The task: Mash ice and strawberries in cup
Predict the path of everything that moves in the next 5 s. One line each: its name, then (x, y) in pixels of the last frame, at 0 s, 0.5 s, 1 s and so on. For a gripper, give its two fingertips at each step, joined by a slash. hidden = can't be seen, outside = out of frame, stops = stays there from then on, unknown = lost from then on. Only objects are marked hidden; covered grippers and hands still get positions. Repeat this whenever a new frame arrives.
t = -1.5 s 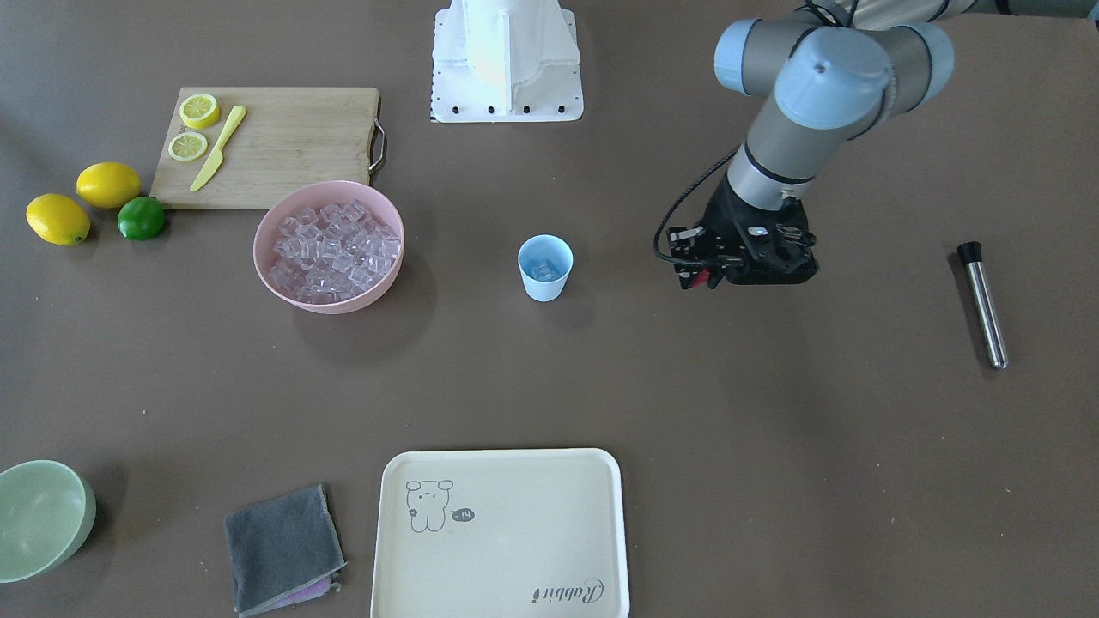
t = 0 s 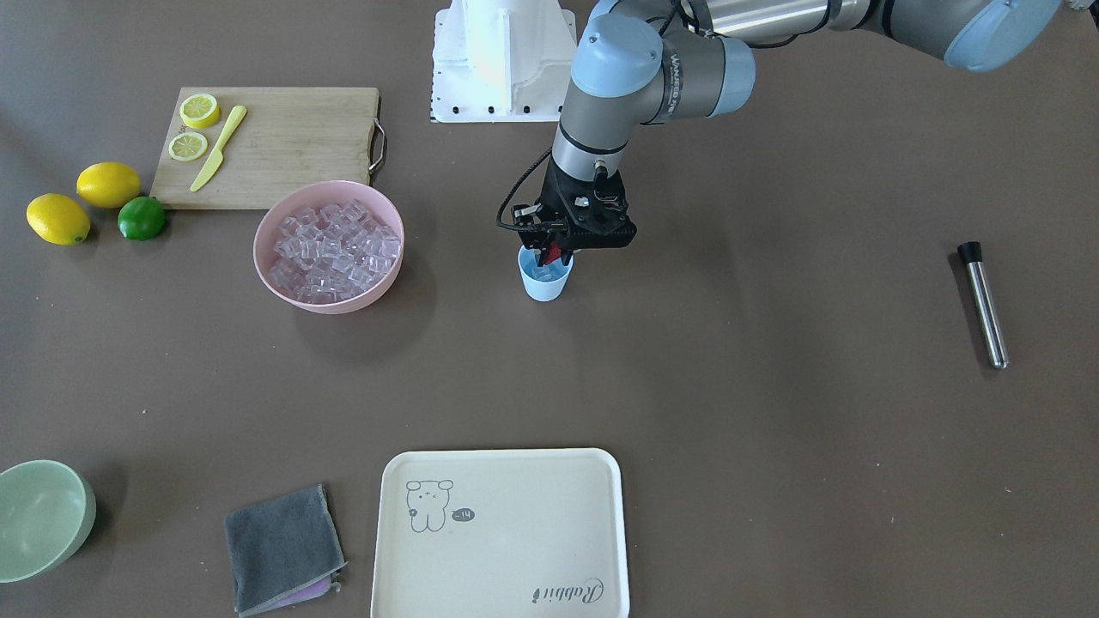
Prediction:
steel muddler with black tip: (984, 306) (984, 306) (984, 306) (984, 306) (984, 306) (984, 306) (984, 306) (976, 310) (967, 315) (905, 323) (838, 331)
robot's left gripper: (562, 261)/(540, 262) (585, 260)/(540, 262) (698, 292)/(638, 295) (902, 377)/(840, 372) (1040, 369)/(978, 363) (1045, 344)/(987, 339) (1021, 334)/(967, 329) (1000, 330)/(975, 328) (976, 340)/(958, 336) (923, 380)/(904, 372) (842, 369)/(823, 358)

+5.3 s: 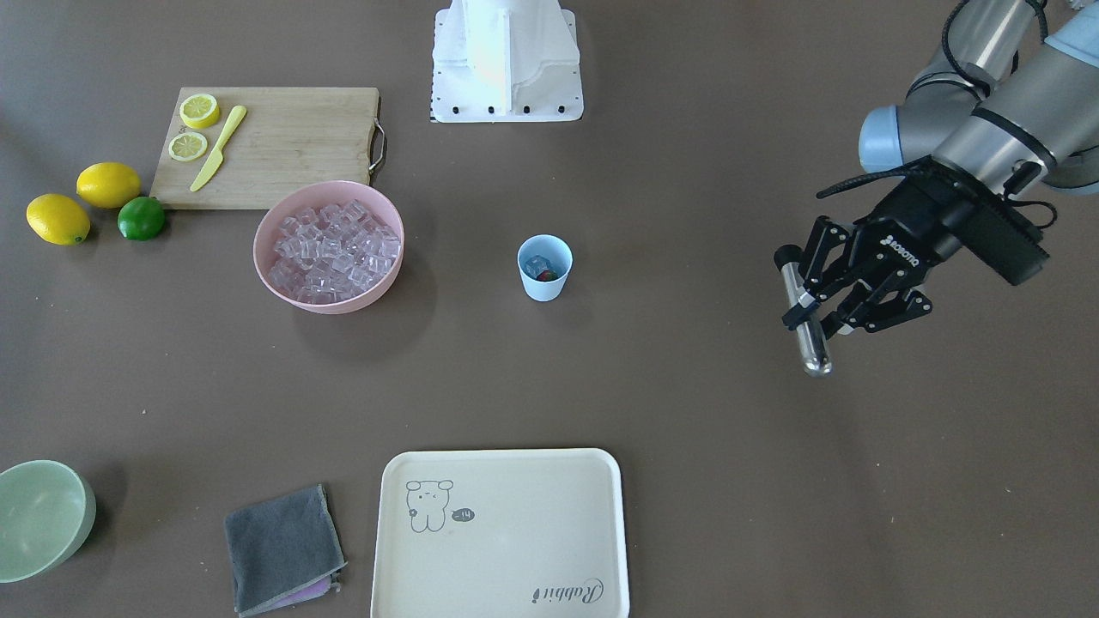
steel muddler with black tip: (804, 311) (724, 285) (644, 259) (565, 233) (557, 231) (554, 231) (551, 231) (548, 239) (550, 240) (552, 242) (585, 260)
robot's left gripper: (777, 334)/(758, 318) (640, 282)/(622, 262) (575, 238)/(560, 217) (556, 243)/(543, 223) (551, 249)/(539, 231) (545, 240)/(533, 221) (548, 238)/(536, 220) (544, 243)/(532, 225) (551, 239)/(538, 220) (546, 246)/(534, 228) (541, 242)/(529, 224)

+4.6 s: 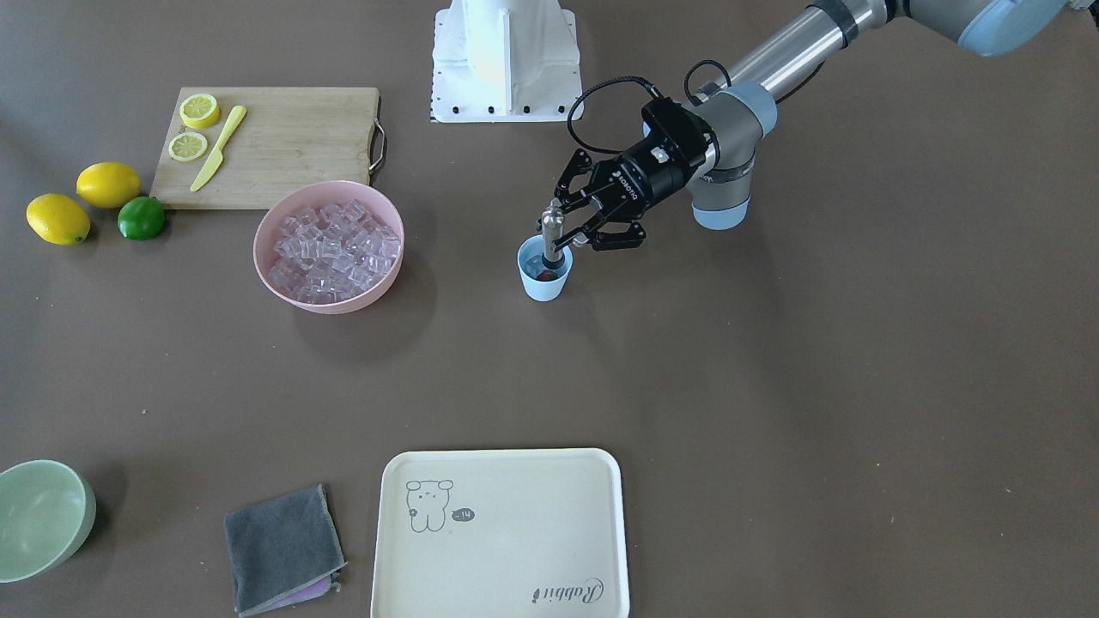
steel muddler with black tip: (553, 242) (592, 264) (631, 287) (671, 309) (791, 305) (917, 299) (1022, 292) (1009, 285) (995, 277) stops
robot's left gripper: (545, 245)/(532, 228) (544, 242)/(531, 224) (600, 295)/(586, 277) (672, 337)/(658, 322) (828, 369)/(815, 364) (969, 350)/(954, 347) (1035, 316)/(1019, 315) (1020, 298)/(1004, 296) (1020, 291)/(984, 285) (1065, 301)/(1013, 295) outside/(1091, 280)

